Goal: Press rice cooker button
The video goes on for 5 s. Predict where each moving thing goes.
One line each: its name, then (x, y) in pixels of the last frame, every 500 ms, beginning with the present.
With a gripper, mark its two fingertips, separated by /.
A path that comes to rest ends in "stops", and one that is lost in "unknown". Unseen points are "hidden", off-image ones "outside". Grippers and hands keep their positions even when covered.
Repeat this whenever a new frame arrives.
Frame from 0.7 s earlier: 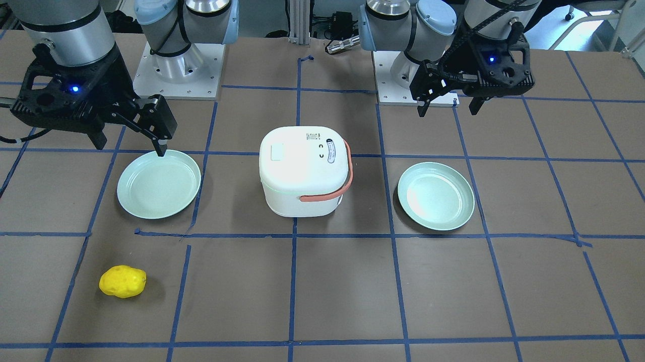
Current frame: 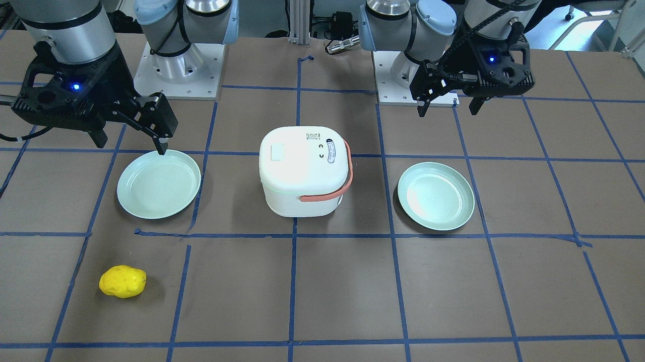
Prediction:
robot's right gripper: (161, 151)/(105, 144) (162, 150)/(106, 143) (162, 150)/(106, 143) (167, 152)/(118, 146) (197, 152)/(176, 149) (236, 149)/(235, 148) (262, 155)/(261, 154) (271, 154)/(269, 154) (273, 158)/(271, 157) (273, 158)/(270, 158) (281, 154)/(249, 150)

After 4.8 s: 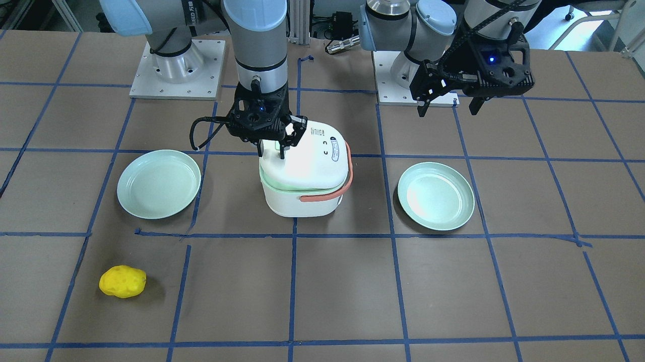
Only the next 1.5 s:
robot's right gripper: (279, 157)/(261, 155) (266, 146)/(218, 141) (212, 147)/(158, 145) (180, 151)/(124, 150)

